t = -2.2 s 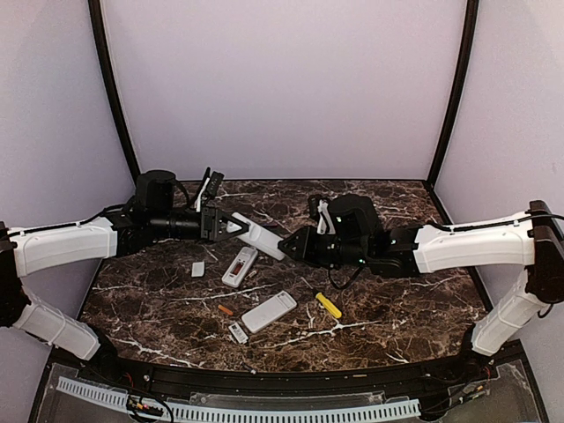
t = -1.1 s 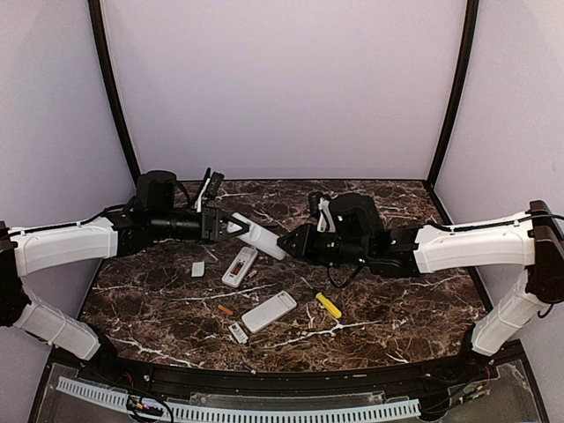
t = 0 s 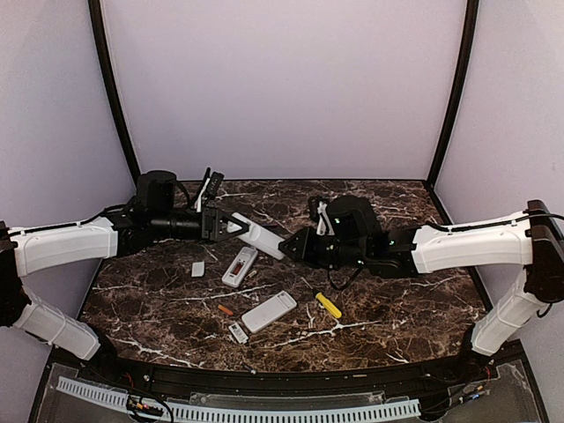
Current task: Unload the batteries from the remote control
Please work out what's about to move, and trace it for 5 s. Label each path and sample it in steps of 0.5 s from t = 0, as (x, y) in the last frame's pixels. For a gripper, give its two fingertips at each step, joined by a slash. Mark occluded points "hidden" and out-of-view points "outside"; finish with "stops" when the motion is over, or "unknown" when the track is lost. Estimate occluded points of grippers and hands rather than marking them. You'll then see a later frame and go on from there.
robot's left gripper: (245, 230)/(248, 229) (245, 230)/(248, 229) (245, 230)/(248, 229) (245, 230)/(248, 229) (246, 233)/(249, 232) (246, 233)/(249, 231) (245, 233)/(249, 231) (245, 233)/(249, 231) (246, 233)/(249, 232) (246, 235)/(249, 233) (237, 217)/(239, 218)
robot's right gripper: (281, 246)/(287, 248) (281, 245)/(286, 247) (281, 245)/(286, 247) (280, 243)/(284, 245) (279, 241)/(283, 242) (280, 245)/(286, 248) (279, 247)/(286, 250) (279, 248)/(285, 250) (278, 247)/(284, 249) (275, 244)/(281, 247) (292, 239)/(310, 248)

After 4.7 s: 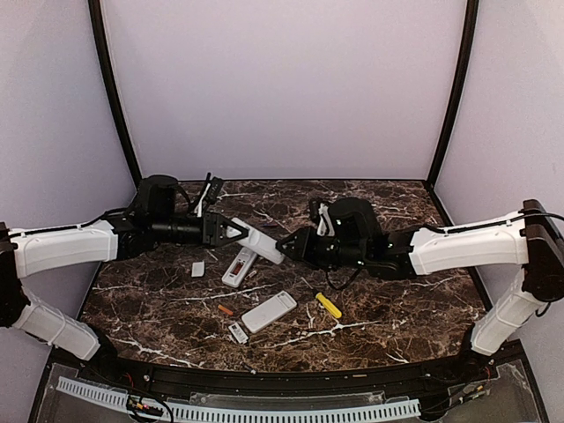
white remote control: (257, 241) (254, 231) (255, 226) (255, 225) (253, 226) stops
white battery cover: (271, 249) (271, 239) (274, 233) (273, 233) (271, 234) (269, 235) stops
robot's left gripper: (244, 234)/(247, 233) (239, 218)/(240, 218) (239, 219)/(240, 220) (240, 219)/(240, 219) (239, 218)/(240, 218) (236, 221)/(239, 221) stops
robot's right gripper: (278, 245)/(286, 249) (298, 236)/(316, 243) (291, 237)/(312, 241) (289, 239)/(310, 242) (286, 239)/(308, 242) (288, 232)/(299, 235) (277, 241)/(287, 244) (274, 242)/(282, 244) (272, 242)/(280, 244) stops

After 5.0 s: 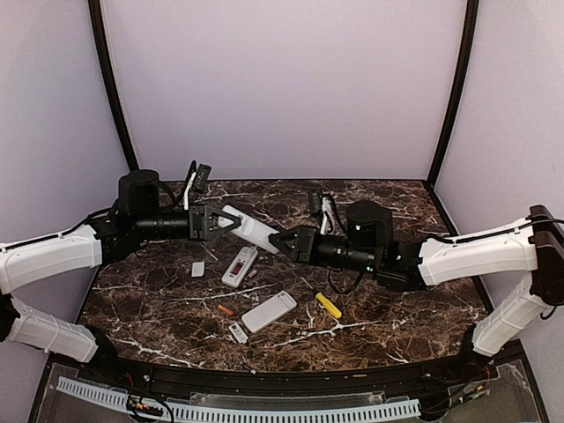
white remote control: (251, 229) (252, 230) (252, 230) (252, 230) (252, 230) (253, 232) (255, 233) (247, 227) (239, 220) (227, 217) (223, 218)
white battery cover: (267, 238) (268, 239) (268, 239) (268, 239) (268, 239) (269, 241) (270, 242) (262, 236) (254, 228) (241, 226) (238, 227)
robot's left gripper: (238, 223)/(240, 222) (238, 223)/(240, 223) (238, 223)/(240, 222) (238, 223)/(240, 222) (238, 223)/(240, 222) (239, 223)/(241, 222) (240, 226)/(243, 225) (240, 227)/(243, 226) (232, 215)/(235, 216) (209, 209)/(212, 209) (210, 211)/(213, 211)
robot's right gripper: (270, 240)/(278, 242) (270, 239)/(277, 241) (273, 238)/(281, 241) (274, 239)/(281, 241) (274, 239)/(281, 242) (272, 239)/(279, 242) (269, 238)/(275, 240) (269, 236)/(277, 238) (296, 231)/(321, 234) (315, 285)/(338, 281) (325, 313)/(342, 307)

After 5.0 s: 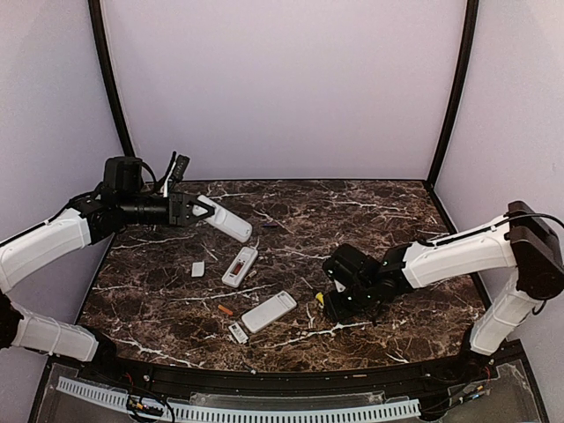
white remote control: (223, 219) (224, 220) (230, 226) (238, 239) (240, 241) stops
white battery cover: (238, 227) (239, 229) (245, 236) (253, 249) (254, 252) stops
yellow-handled screwdriver: (323, 300) (325, 296) (309, 266) (292, 284) (289, 287) stops
robot's left gripper: (210, 212)/(213, 211) (211, 213)/(214, 212) (217, 218)/(219, 217) (227, 231)/(229, 230) stops
robot's right gripper: (325, 313)/(342, 307) (329, 312)/(335, 309) (317, 285)/(320, 283) (299, 301)/(303, 299) stops

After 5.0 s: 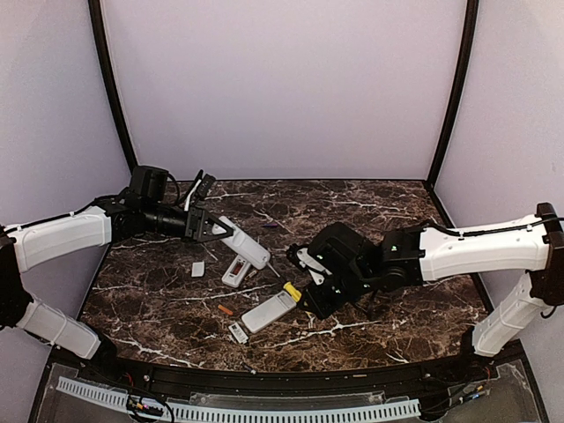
white remote control: (241, 242) (241, 242) (241, 242) (241, 242) (238, 243) (247, 254) (268, 269) (294, 288) (309, 296) (311, 298) (311, 301)
white battery cover: (256, 253) (256, 253) (255, 252) (255, 251) (253, 248) (253, 267) (255, 284) (256, 289) stops
yellow-handled screwdriver: (291, 289) (290, 288) (289, 287) (290, 285) (288, 279) (300, 268) (328, 260) (344, 255) (344, 253) (340, 254) (338, 257)
robot's left gripper: (230, 234)/(232, 233) (230, 234)/(233, 233) (230, 234)/(233, 233) (230, 233)/(233, 232) (229, 233)/(232, 232) (219, 238)/(224, 237) (248, 251)/(251, 251) (295, 276)/(298, 277) (305, 284)/(309, 285) (301, 281)/(312, 284) (278, 250)/(297, 254)
robot's right gripper: (301, 305)/(304, 303) (299, 303)/(303, 300) (300, 301)/(303, 298) (299, 300)/(303, 297) (299, 296)/(303, 294) (301, 283)/(305, 281) (330, 277)/(333, 275) (350, 270)/(353, 269) stops

